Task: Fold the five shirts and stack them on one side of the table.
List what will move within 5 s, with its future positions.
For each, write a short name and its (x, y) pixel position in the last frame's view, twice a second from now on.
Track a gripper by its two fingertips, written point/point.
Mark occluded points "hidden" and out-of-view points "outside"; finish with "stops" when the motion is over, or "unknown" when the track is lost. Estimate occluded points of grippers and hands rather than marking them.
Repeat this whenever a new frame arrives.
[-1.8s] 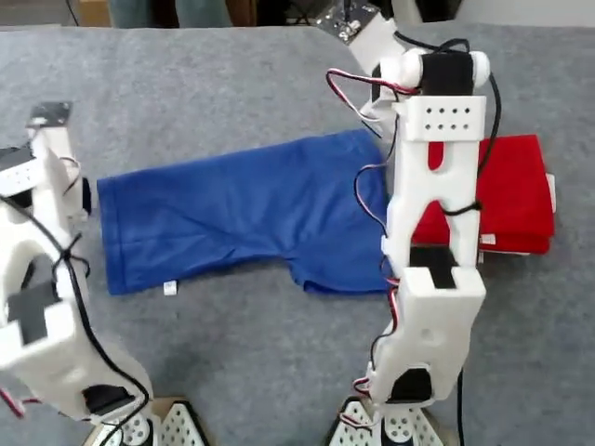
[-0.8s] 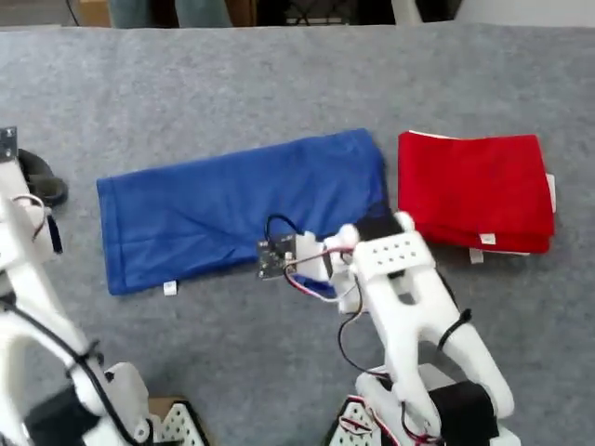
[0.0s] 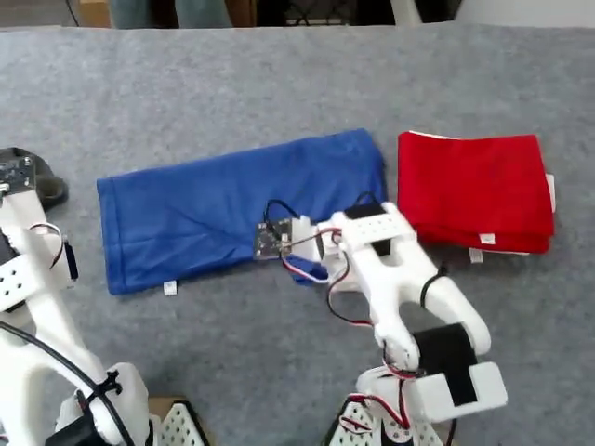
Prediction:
blue shirt: (249, 215) (249, 215) (243, 211) (238, 208) (237, 207) (236, 207) (236, 207) (233, 208) (205, 214) (211, 211) (235, 201)
left gripper: (65, 285)/(75, 279) (65, 285)/(75, 279) (65, 285)/(75, 279) (65, 285)/(75, 279) (65, 285)/(75, 279) (75, 267)/(90, 264) (93, 244)/(115, 246) (110, 248)/(129, 250) (77, 247)/(88, 247) (113, 227)/(123, 226) (201, 201)/(212, 201)
right gripper: (344, 282)/(355, 264) (338, 270)/(343, 263) (318, 229)/(323, 222) (304, 192)/(310, 186) (314, 177)/(322, 171) (335, 198)/(346, 191) (356, 236)/(368, 228) (349, 242)/(361, 234) (348, 242)/(360, 234) (371, 232)/(383, 224) (402, 215)/(413, 206)

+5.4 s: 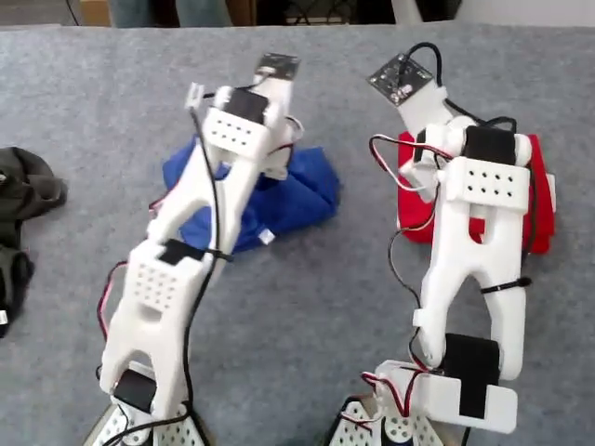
blue shirt: (249, 193) (258, 196) (260, 198) (260, 198) (260, 199) (261, 197) (262, 195) (262, 195) (270, 191) stops
left gripper: (268, 184)/(278, 185) (302, 189)/(311, 190) (243, 188)/(253, 187) (160, 185)/(173, 182) (78, 182)/(92, 177) (88, 223)/(105, 212) (123, 221)/(137, 213) (175, 208)/(186, 200) (185, 206)/(194, 197) (191, 199)/(200, 191) (198, 193)/(207, 185)
right gripper: (420, 200)/(431, 191) (437, 194)/(448, 185) (393, 196)/(404, 187) (334, 200)/(345, 191) (274, 204)/(285, 195) (284, 172)/(295, 165) (314, 148)/(324, 141) (289, 168)/(299, 160) (301, 165)/(311, 157) (315, 156)/(325, 149) (326, 148)/(336, 140)

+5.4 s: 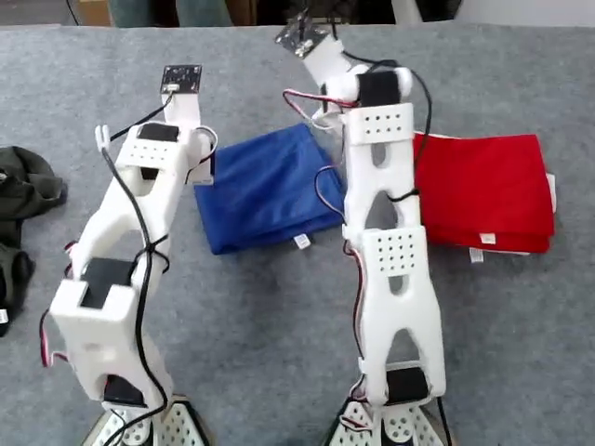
blue shirt: (271, 190) (271, 190) (272, 190) (275, 189) (275, 189) (273, 190) (271, 190) (286, 174) (372, 150) (443, 157) (486, 178)
left gripper: (204, 188)/(213, 180) (179, 216)/(190, 209) (200, 200)/(210, 192) (205, 190)/(215, 182) (174, 199)/(186, 192) (111, 278)/(124, 270) (112, 291)/(125, 284) (107, 302)/(120, 294) (98, 306)/(111, 298) (99, 315)/(112, 307) (105, 327)/(118, 320)
right gripper: (335, 141)/(345, 134) (338, 141)/(351, 135) (325, 216)/(350, 210) (347, 208)/(372, 202) (333, 193)/(362, 188) (303, 197)/(326, 191) (305, 194)/(319, 190) (321, 171)/(330, 168) (394, 148)/(404, 148) (473, 167)/(482, 168) (538, 198)/(547, 201)

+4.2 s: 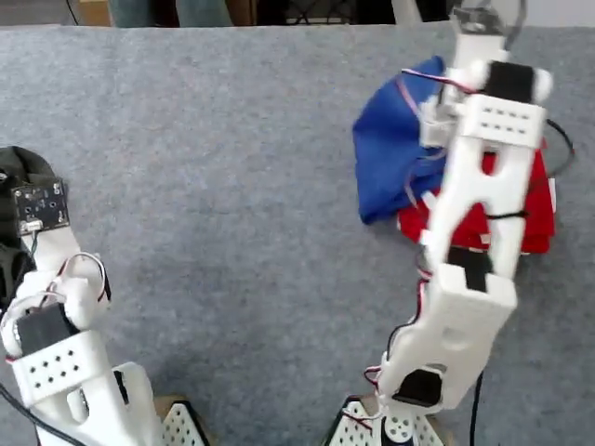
blue shirt: (417, 144) (460, 166) (487, 182) (489, 188) stops
left gripper: (96, 308)/(109, 299) (102, 320)/(115, 312) (113, 328)/(125, 321) (130, 338)/(142, 331) (138, 348)/(150, 341) (138, 345)/(150, 337) (138, 343)/(150, 335) (124, 342)/(136, 335) (64, 352)/(76, 343) outside outside
right gripper: (433, 148)/(443, 149) (499, 179)/(508, 181) (537, 199)/(547, 202) (534, 193)/(549, 197) (513, 185)/(534, 191) (465, 203)/(489, 206) (420, 241)/(442, 238) (385, 285)/(406, 276) (375, 298)/(394, 288) (372, 300)/(391, 290) (370, 301)/(390, 291)

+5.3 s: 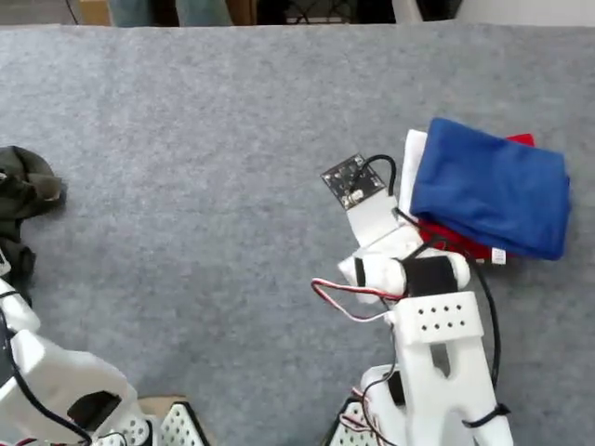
dark olive shirt: (17, 221) (17, 221) (17, 221) (16, 221) (15, 221) (15, 221) (15, 219) (15, 217) (16, 216) (19, 216) (63, 263)
left gripper: outside outside outside outside outside outside outside outside outside (2, 219)/(11, 214) (151, 204)/(163, 196)
right gripper: (370, 301)/(390, 291) (369, 297)/(389, 287) (369, 292)/(388, 282) (349, 279)/(368, 269) (252, 241)/(268, 228) (168, 240)/(181, 227) (187, 220)/(201, 207) (205, 200)/(220, 188) (219, 186)/(234, 175) (224, 183)/(239, 172) (315, 136)/(332, 129)

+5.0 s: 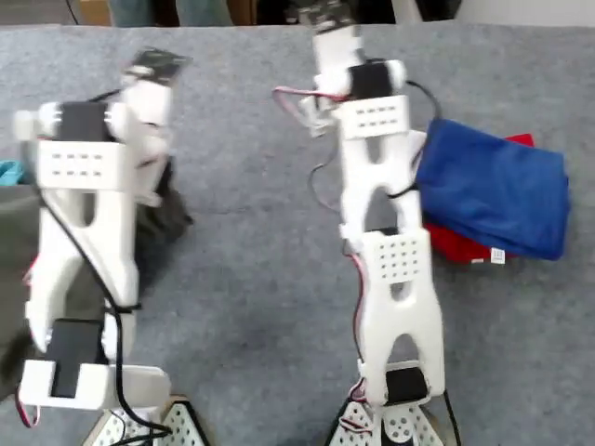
dark olive shirt: (63, 263) (152, 262) (177, 269) (177, 270) (177, 270) (177, 270) (177, 270) (178, 269) (178, 268) (177, 282) (177, 285)
left gripper: (151, 204)/(163, 196) (260, 255)/(278, 243) (177, 260)/(209, 234) (79, 221)/(101, 200) (71, 229)/(84, 215) (37, 257)/(51, 247) (51, 224)/(67, 214) (44, 245)/(59, 235) (37, 265)/(50, 256) (45, 292)/(59, 283) (48, 308)/(77, 315)
right gripper: (315, 136)/(332, 129) (351, 121)/(369, 118) (351, 126)/(369, 124) (318, 137)/(335, 131) (262, 162)/(279, 154) (220, 192)/(235, 182) (216, 208)/(229, 199) (225, 191)/(237, 184) (235, 175)/(244, 169) (216, 199)/(225, 193) (230, 204)/(244, 196)

